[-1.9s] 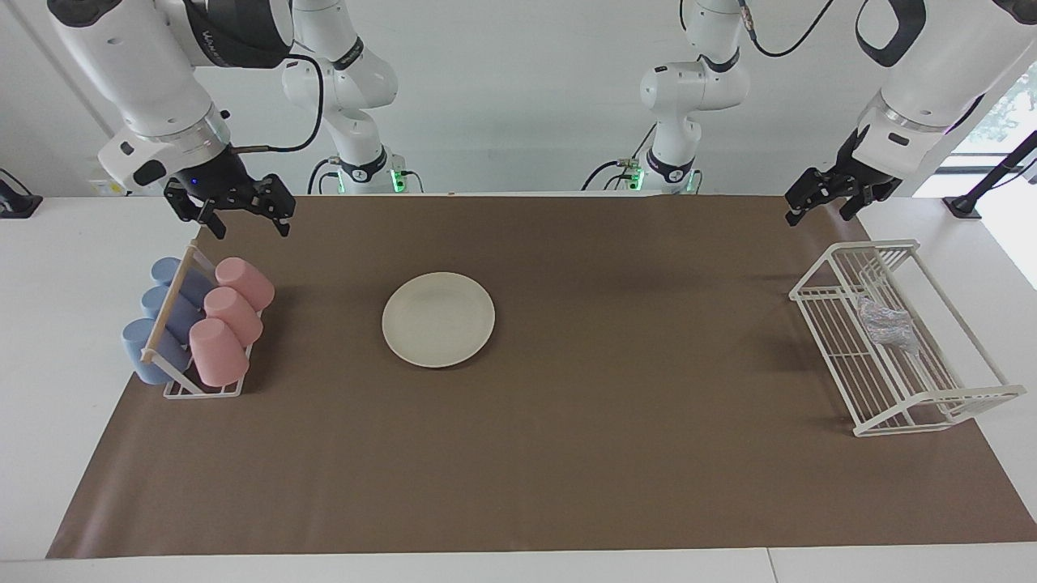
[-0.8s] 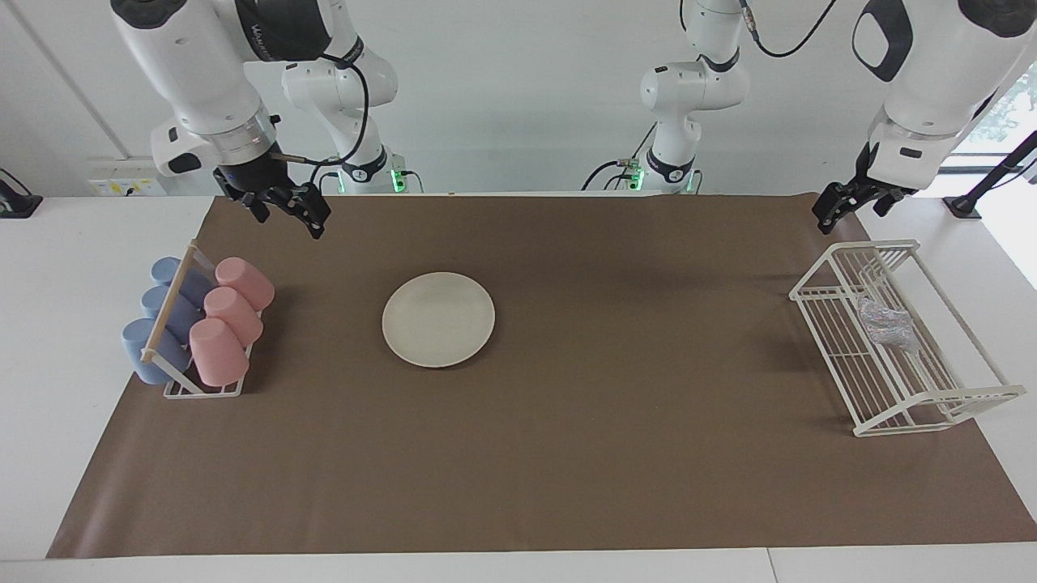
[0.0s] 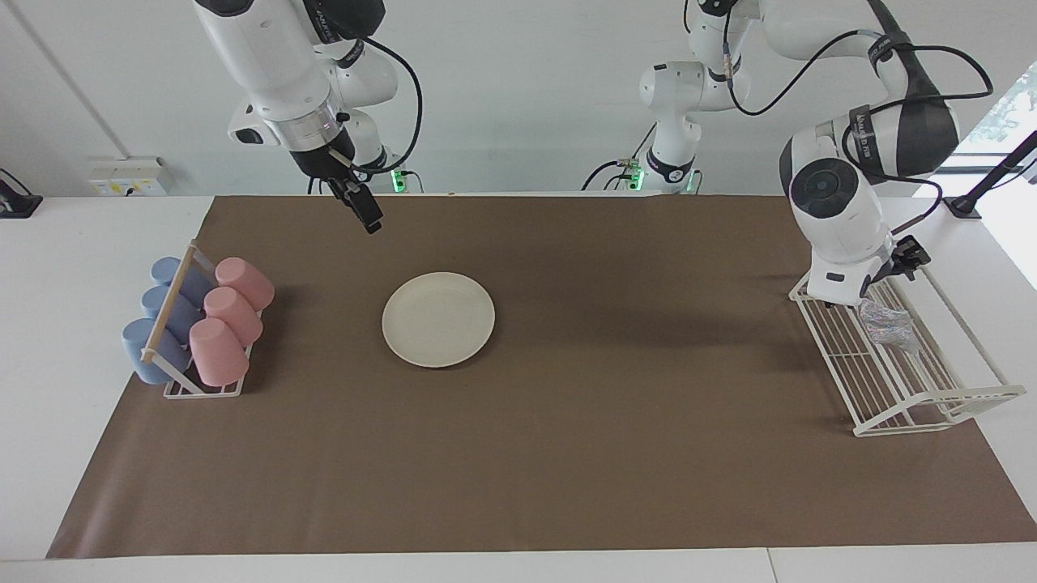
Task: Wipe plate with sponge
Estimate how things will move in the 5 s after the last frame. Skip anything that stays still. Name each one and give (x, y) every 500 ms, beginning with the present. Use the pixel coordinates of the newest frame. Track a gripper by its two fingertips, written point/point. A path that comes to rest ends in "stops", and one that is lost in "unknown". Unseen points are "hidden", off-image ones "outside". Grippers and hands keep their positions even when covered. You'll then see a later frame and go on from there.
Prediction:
silver mesh sponge: (888, 325) (888, 325) (889, 326) (896, 328) (900, 320) (875, 281) (774, 226) (711, 201) (642, 187) (613, 188) (597, 189)
robot's left gripper: (855, 300)/(911, 274) (855, 323)/(910, 298) (848, 325)/(901, 301) (866, 320)/(888, 310) (888, 310)/(890, 308) (849, 243)/(851, 242) (777, 201)/(778, 201) (724, 178)/(724, 179) (659, 164)/(659, 165) (625, 170)/(625, 172) (608, 170)/(609, 172)
robot's right gripper: (344, 198)/(374, 230) (389, 194)/(408, 230) (445, 190)/(458, 229) (490, 204)/(500, 247) (497, 189)/(509, 231) (497, 181)/(510, 221) (498, 180)/(510, 221) (510, 172)/(519, 213) (535, 174)/(547, 211) (540, 168)/(553, 205) (551, 163)/(566, 197)

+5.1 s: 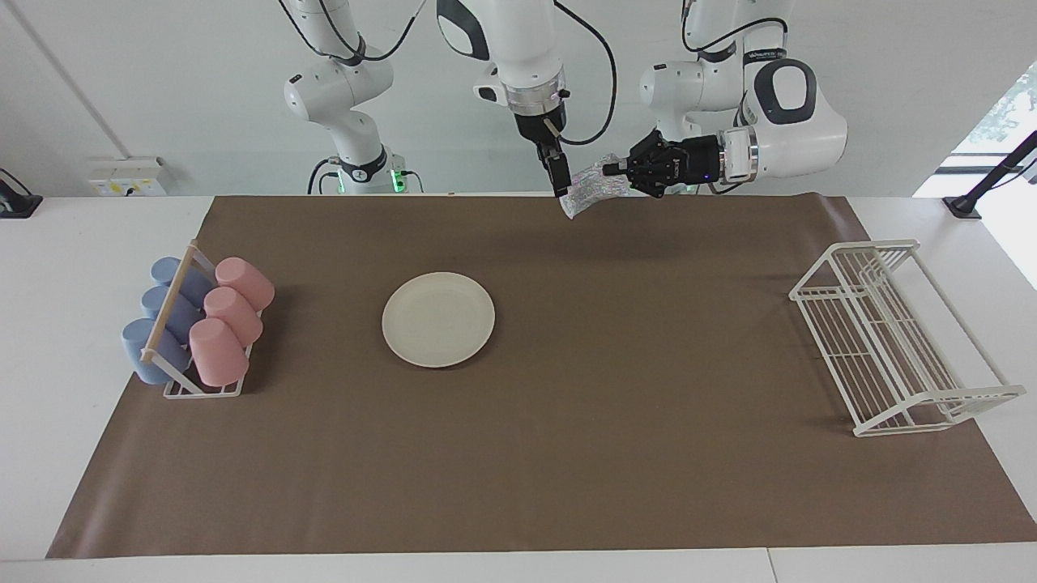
silver mesh sponge: (593, 189) (592, 188) (591, 188) (590, 186) (590, 186) (559, 209) (490, 277) (484, 301) (460, 320) (429, 326) (448, 321)
robot's left gripper: (608, 170)/(609, 172) (608, 170)/(609, 172) (608, 170)/(608, 172) (608, 170)/(608, 172) (607, 169)/(607, 172) (612, 153)/(615, 185) (625, 166)/(636, 198) (671, 191)/(692, 212) (698, 209)/(729, 221) (706, 213)/(737, 223) (707, 214)/(739, 225)
robot's right gripper: (557, 168)/(572, 201) (566, 169)/(578, 202) (581, 170)/(590, 202) (585, 186)/(588, 198) (585, 191)/(586, 195) (559, 211)/(561, 215) (480, 297)/(482, 301) (474, 318)/(476, 322) (451, 327)/(453, 331) (417, 336)/(419, 339) (446, 325)/(449, 328)

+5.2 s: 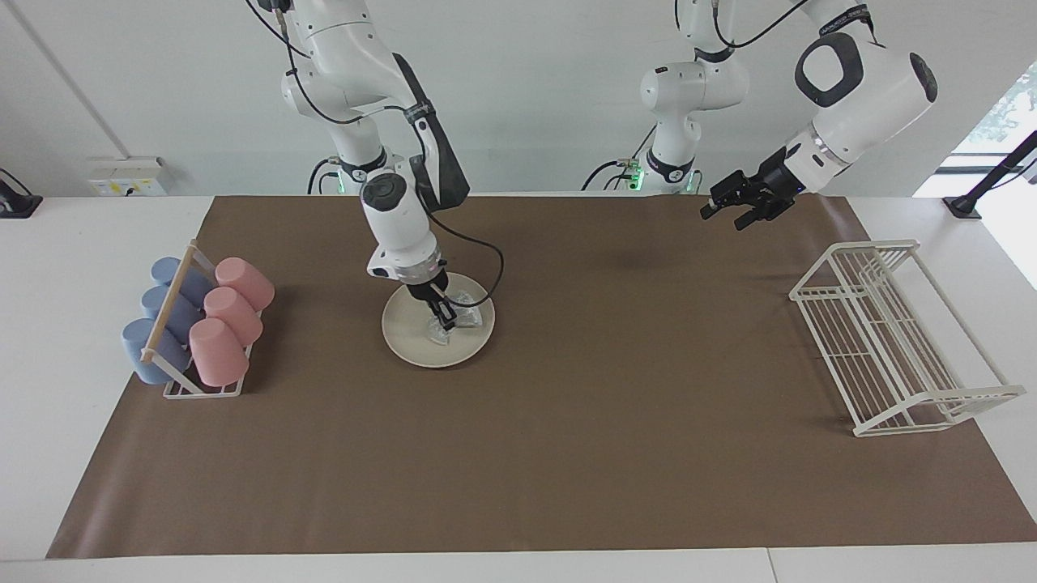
silver mesh sponge: (455, 319) (432, 324) (442, 322) (467, 294) (484, 257) (505, 223) (534, 205) (554, 204) stops
robot's left gripper: (707, 215)/(739, 225) (709, 216)/(740, 226) (710, 218)/(741, 228) (710, 219)/(741, 229) (712, 220)/(743, 229) (698, 209)/(719, 222) (658, 176)/(670, 199) (585, 169)/(601, 195) (576, 176)/(592, 206) (572, 191)/(579, 204) (572, 196)/(572, 197)
robot's right gripper: (457, 321)/(459, 324) (420, 335)/(422, 338) (427, 332)/(430, 335) (454, 321)/(457, 324) (469, 286)/(471, 289) (502, 219)/(503, 223) (540, 208)/(541, 212) stops

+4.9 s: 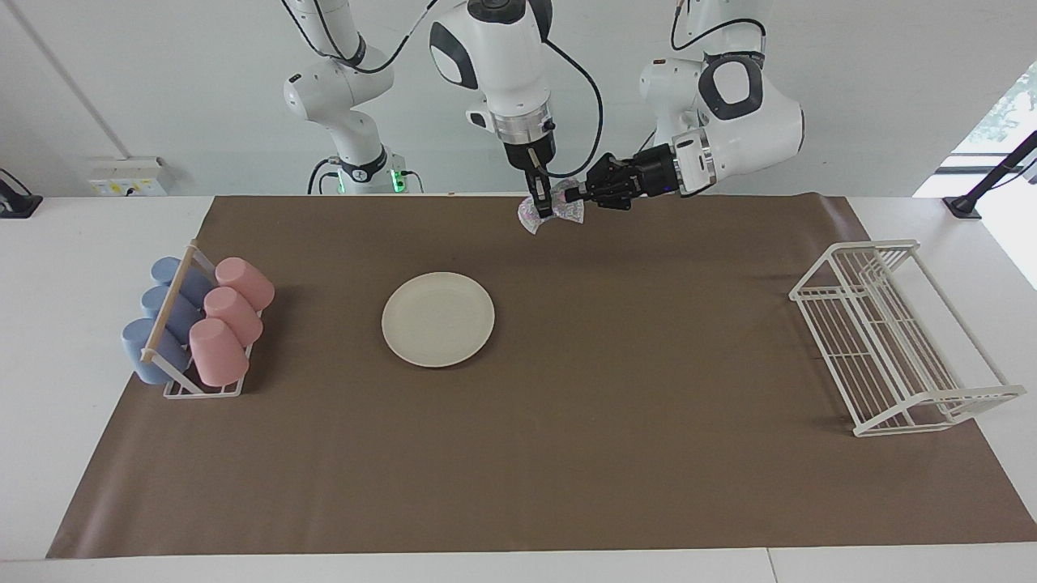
silver mesh sponge: (553, 206) (555, 210) (607, 229) (681, 238) (742, 249) (806, 250) (876, 258) (903, 277) (900, 292) (887, 307) (877, 308)
robot's left gripper: (571, 196)/(572, 197) (574, 197)/(575, 198) (632, 217)/(633, 218) (696, 223)/(698, 224) (759, 237)/(761, 237) (820, 223)/(823, 222) (878, 242)/(881, 242) (889, 271)/(891, 270) (868, 294)/(870, 293) (863, 298)/(866, 296) (843, 312)/(885, 288)
robot's right gripper: (546, 212)/(547, 216) (529, 198)/(538, 222) (413, 201)/(445, 227) (332, 206)/(375, 223) (287, 217)/(337, 225) (262, 228)/(317, 230) (226, 232)/(283, 230) (226, 231)/(285, 227) (232, 227)/(290, 224) stops

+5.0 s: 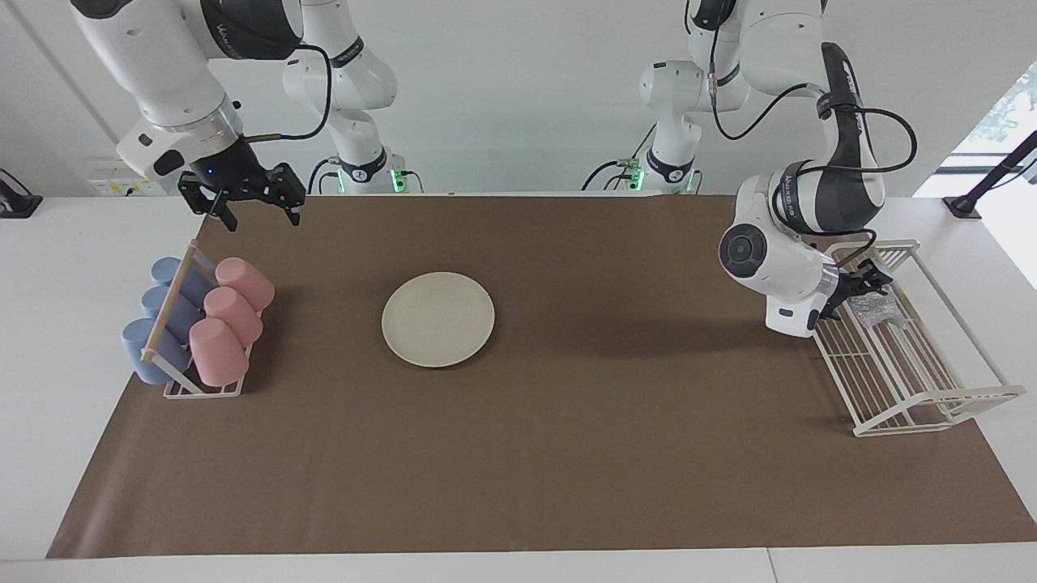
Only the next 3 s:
robot's left gripper: (844, 312)/(884, 289) (831, 308)/(880, 278) (819, 276)/(866, 247) (802, 210)/(848, 191) (793, 208)/(839, 200) (809, 197)/(857, 188) (797, 219)/(845, 210)

